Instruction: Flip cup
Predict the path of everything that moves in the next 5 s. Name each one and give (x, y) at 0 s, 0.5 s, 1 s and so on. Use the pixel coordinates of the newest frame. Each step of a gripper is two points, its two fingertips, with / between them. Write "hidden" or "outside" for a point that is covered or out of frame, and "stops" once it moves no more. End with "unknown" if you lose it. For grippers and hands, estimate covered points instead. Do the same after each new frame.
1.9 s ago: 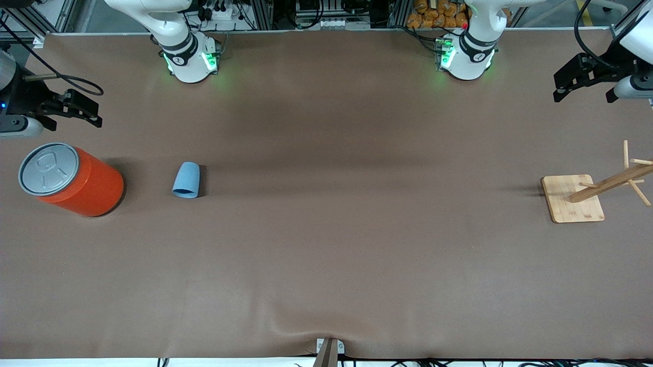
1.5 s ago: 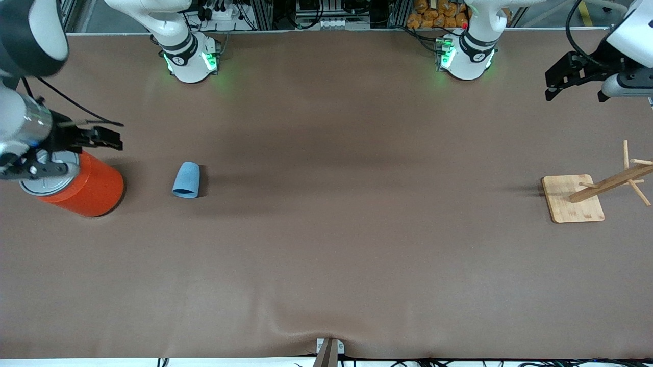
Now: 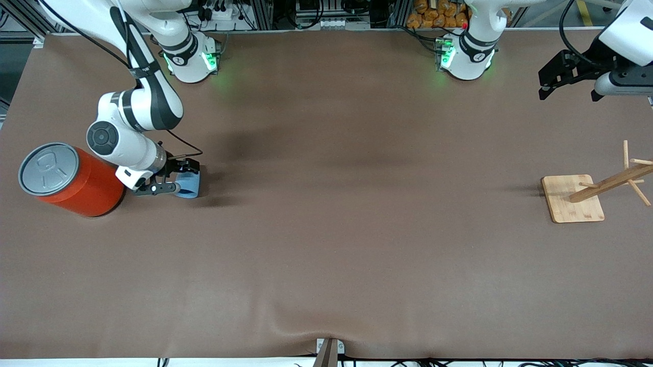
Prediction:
blue cup: (187, 180) (188, 181) (198, 188) (211, 197) (301, 193) (337, 183) (360, 174) (361, 173) stops
robot's left gripper: (542, 97)/(590, 98) (540, 98)/(588, 99) (543, 97)/(591, 98) (549, 97)/(597, 98) (549, 97)/(597, 98) (549, 95)/(597, 96) (547, 96)/(595, 96) (541, 101)/(587, 101) (523, 118)/(566, 121) (488, 135)/(525, 140) (457, 145)/(490, 151)
robot's right gripper: (168, 174)/(194, 171) (172, 177)/(197, 175) (177, 179)/(197, 178) (195, 192)/(217, 186) (284, 193)/(303, 177) (343, 185)/(349, 166) (358, 182)/(357, 165) (358, 182)/(357, 163) (357, 183)/(356, 162) (358, 182)/(357, 161) (358, 177)/(358, 154)

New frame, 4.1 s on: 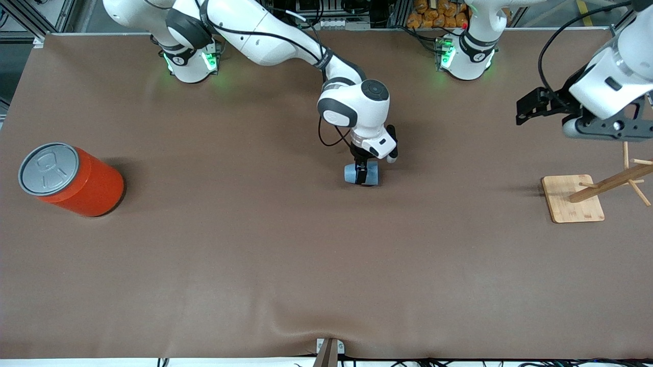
robot's left gripper: (518, 122)/(561, 125) (481, 137)/(517, 143) (452, 147)/(485, 153) (428, 159)/(459, 166) (408, 171)/(436, 175) (397, 173)/(420, 173) (400, 172)/(421, 172) (402, 170)/(418, 171) (393, 163)/(404, 165) (392, 161)/(402, 163) (378, 160)/(386, 163)
robot's right gripper: (358, 183)/(357, 162) (359, 181)/(357, 160) (357, 176)/(357, 153) (300, 202)/(313, 174) (189, 237)/(222, 210) (106, 213)/(150, 195) (57, 150)/(102, 152) (43, 127)/(85, 132) (17, 134)/(59, 138) (20, 129)/(63, 129) (18, 129)/(62, 129)

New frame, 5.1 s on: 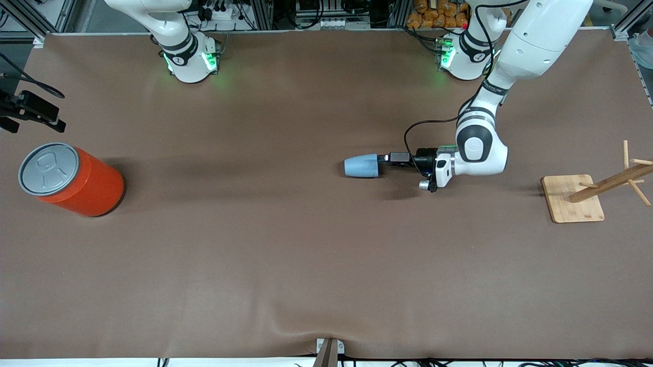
blue cup: (361, 166) (361, 166) (360, 166) (360, 168) (358, 182) (365, 192) (380, 198) (399, 206) (434, 214) (465, 213) (475, 208)
robot's left gripper: (377, 159)/(385, 162) (375, 161)/(381, 162) (365, 160)/(370, 161) (362, 164)/(362, 165) (356, 181)/(356, 181) (364, 190)/(364, 190) (374, 194)/(375, 194) (396, 203)/(398, 204) (427, 210)/(428, 211) (456, 205)/(458, 206) (467, 199)/(469, 200)

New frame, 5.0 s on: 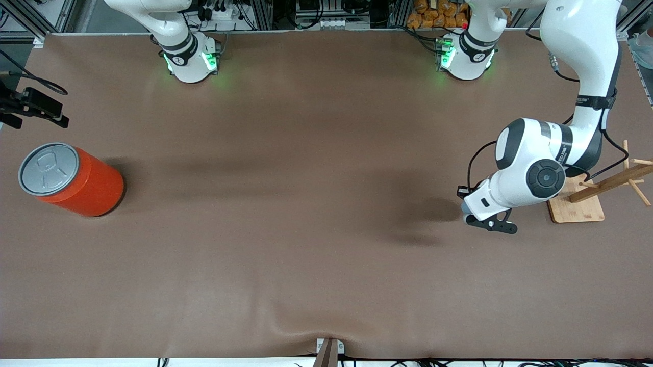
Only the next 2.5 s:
robot's left gripper: (467, 199)/(469, 199) (469, 200)/(471, 201) (470, 207)/(473, 208) (470, 215)/(494, 219) (505, 194)/(546, 198) (533, 138)/(581, 140)

